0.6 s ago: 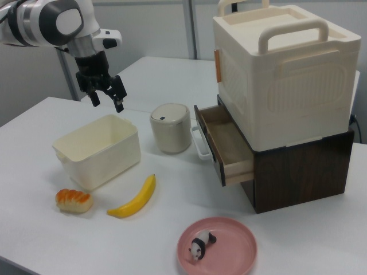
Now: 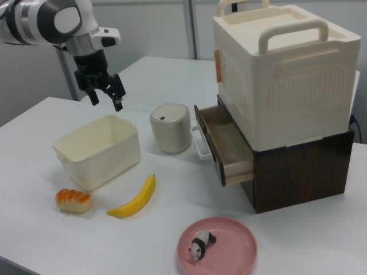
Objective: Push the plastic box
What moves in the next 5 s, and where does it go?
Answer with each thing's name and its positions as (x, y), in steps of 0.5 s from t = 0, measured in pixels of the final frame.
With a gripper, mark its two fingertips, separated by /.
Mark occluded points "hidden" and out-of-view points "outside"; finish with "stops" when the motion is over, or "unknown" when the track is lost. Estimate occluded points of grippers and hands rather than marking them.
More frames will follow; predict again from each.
gripper: (120, 110)/(98, 104) (119, 109)/(98, 104) (120, 109)/(95, 106) (121, 114)/(91, 119) (124, 130)/(94, 138) (126, 141)/(100, 152) (125, 142)/(100, 154) (126, 143)/(102, 155) (127, 147)/(103, 159) stops

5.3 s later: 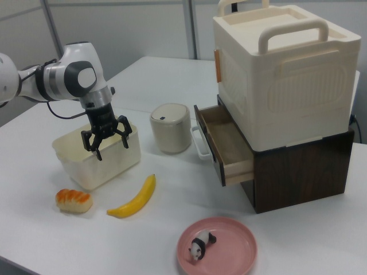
cream plastic box: (99, 151) (96, 149) (94, 147) (91, 144) (89, 141) stops
gripper: (126, 148)/(102, 160) (125, 145)/(101, 157) (122, 145)/(98, 156) (118, 142)/(96, 154) (115, 138)/(93, 150) (115, 137)/(93, 148) (122, 122)/(100, 134) (130, 98)/(102, 109) (126, 102)/(100, 102) (123, 102)/(102, 98) (122, 102)/(102, 95)

